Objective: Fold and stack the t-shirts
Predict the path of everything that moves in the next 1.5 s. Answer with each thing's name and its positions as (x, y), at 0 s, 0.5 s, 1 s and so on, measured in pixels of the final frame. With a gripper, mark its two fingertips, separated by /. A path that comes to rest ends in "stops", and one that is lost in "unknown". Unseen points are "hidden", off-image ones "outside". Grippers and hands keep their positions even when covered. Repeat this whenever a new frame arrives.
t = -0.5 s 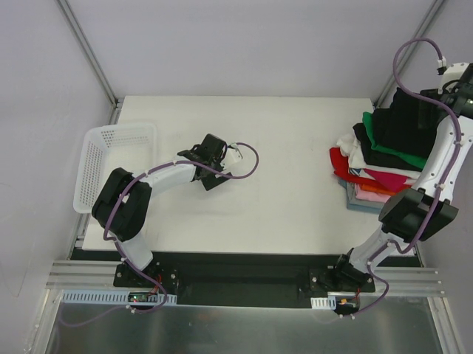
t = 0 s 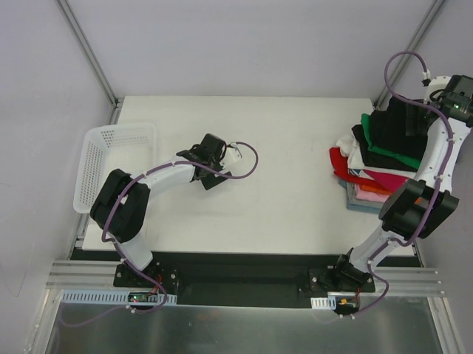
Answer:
robot's left gripper: (198, 159)/(210, 180) (197, 151)/(210, 172) (179, 131)/(201, 146) (160, 130)/(187, 138)
robot's right gripper: (411, 131)/(437, 130) (391, 121)/(427, 116) (335, 151)/(363, 143) (316, 157)/(341, 149)

